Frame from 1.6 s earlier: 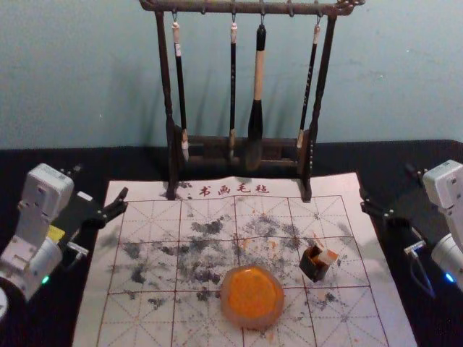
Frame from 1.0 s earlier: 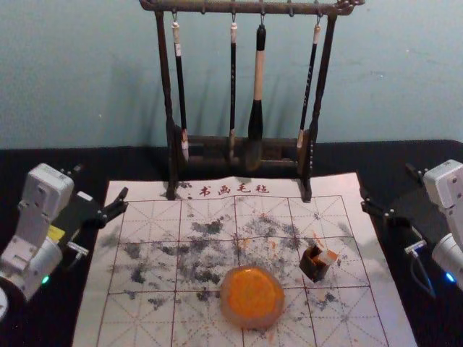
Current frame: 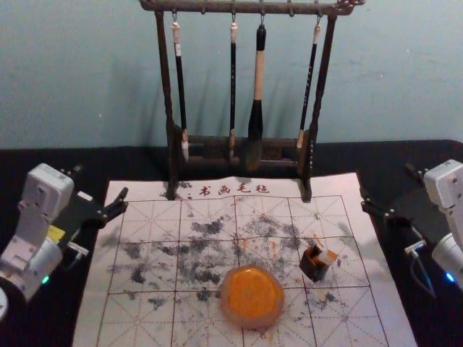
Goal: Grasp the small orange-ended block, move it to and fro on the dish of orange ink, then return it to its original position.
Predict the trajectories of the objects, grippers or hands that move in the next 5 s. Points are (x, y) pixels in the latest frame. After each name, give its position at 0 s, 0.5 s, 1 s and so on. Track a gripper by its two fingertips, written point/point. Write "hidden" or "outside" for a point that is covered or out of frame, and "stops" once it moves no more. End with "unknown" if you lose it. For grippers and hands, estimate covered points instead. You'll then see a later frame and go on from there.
robot's right gripper: (364, 188)/(406, 166) (366, 186)/(408, 164) (361, 201)/(400, 173) (355, 236)/(384, 201) (335, 268)/(357, 230) (326, 272)/(347, 235) (323, 269)/(344, 234) (321, 269)/(342, 234) (321, 268)/(342, 234) (324, 261)/(337, 240) (331, 254)/(335, 248)

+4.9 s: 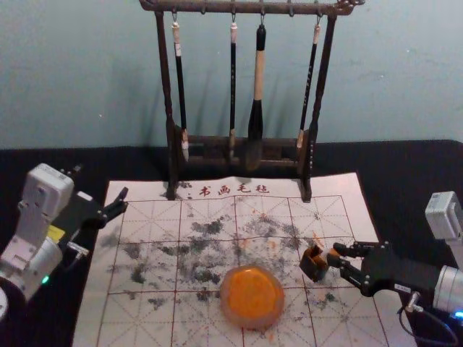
small orange-ended block: (324, 260) (325, 258) (325, 257) (324, 250) (323, 238) (307, 242) (286, 257) (279, 277) (271, 289) (260, 295) (253, 292)
robot's right gripper: (330, 255)/(335, 246) (332, 253)/(335, 249) (332, 253)/(334, 249) (334, 245)/(336, 241) (340, 229)/(343, 225) (315, 231)/(317, 227) (290, 251)/(292, 246) (283, 271)/(284, 266) (275, 283)/(275, 277) (262, 288)/(262, 282) (253, 289)/(253, 284)

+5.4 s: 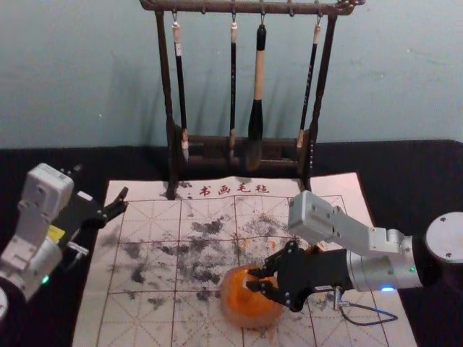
small orange-ended block: (249, 286) (255, 278) (270, 279) (267, 290) (262, 297) (259, 284) (269, 276) (272, 287) (268, 294) (263, 290) (270, 283)
robot's right gripper: (249, 281)/(250, 276) (256, 273)/(257, 267) (270, 273)/(271, 267) (273, 291)/(273, 285) (263, 292)/(263, 286) (259, 277)/(260, 272) (274, 267)/(275, 261) (280, 281)/(281, 276) (268, 292)/(269, 287) (259, 280)/(259, 275) (265, 265)/(266, 260)

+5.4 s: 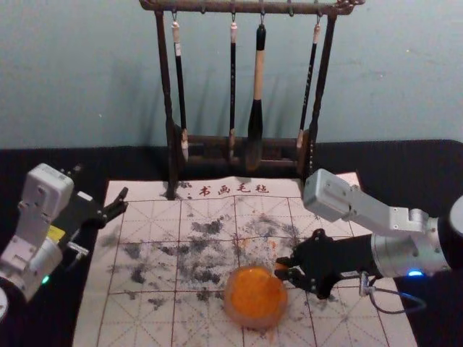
small orange-ended block: (276, 277) (271, 290) (262, 293) (257, 286) (260, 277) (266, 276) (270, 279) (281, 274) (303, 257) (325, 240) (326, 246)
robot's right gripper: (278, 270)/(278, 265) (274, 288)/(274, 282) (262, 290)/(263, 284) (256, 284)/(256, 278) (259, 268)/(260, 263) (272, 269)/(272, 264) (273, 283)/(273, 277) (279, 262)/(280, 257) (313, 237)/(315, 233) (332, 228)/(334, 223) (330, 237)/(332, 232)

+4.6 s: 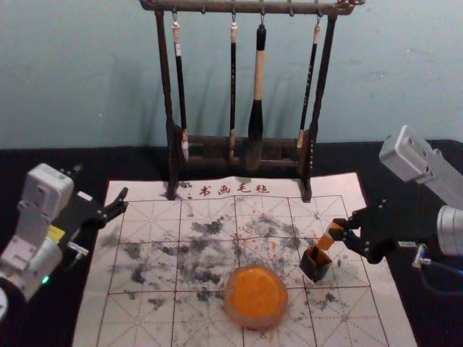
small orange-ended block: (330, 236) (326, 248) (324, 255) stops
robot's right gripper: (333, 229)/(335, 225) (329, 240)/(330, 236) (325, 249)/(327, 244) (323, 252)/(325, 247) (321, 252)/(323, 247) (321, 251)/(323, 247) (318, 255)/(323, 243) (314, 265)/(326, 234) (313, 269)/(328, 230) (307, 242)/(328, 204) (342, 181)/(385, 156)

